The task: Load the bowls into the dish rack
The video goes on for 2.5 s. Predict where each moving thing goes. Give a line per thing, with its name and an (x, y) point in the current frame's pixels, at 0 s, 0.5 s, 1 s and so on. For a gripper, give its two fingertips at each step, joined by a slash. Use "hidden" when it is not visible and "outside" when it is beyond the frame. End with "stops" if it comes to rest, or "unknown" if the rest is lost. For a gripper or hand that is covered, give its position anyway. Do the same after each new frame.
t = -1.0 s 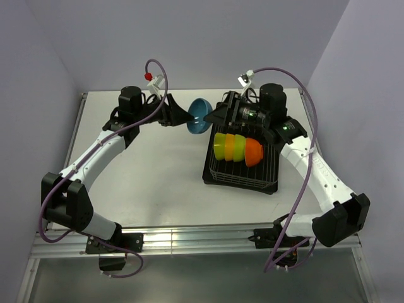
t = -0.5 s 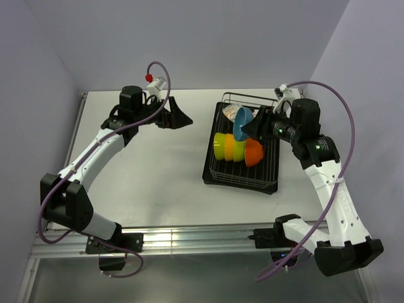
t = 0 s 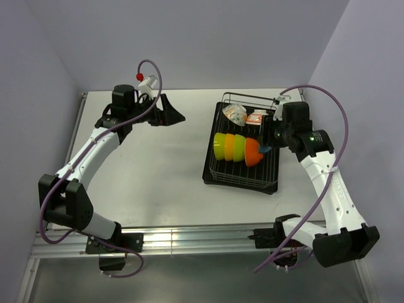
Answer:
blue bowl: (266, 140) (270, 145) (266, 150) (264, 152) stops
robot's left gripper: (172, 118)/(185, 118) (173, 118)/(185, 118) (173, 119)/(185, 118) (172, 119)/(184, 118) (170, 120)/(182, 119) (147, 116)/(161, 114)
robot's right gripper: (259, 139)/(272, 139) (263, 143)/(276, 142) (259, 150)/(272, 148) (257, 152)/(269, 151) (253, 152)/(273, 150) (251, 132)/(273, 128)

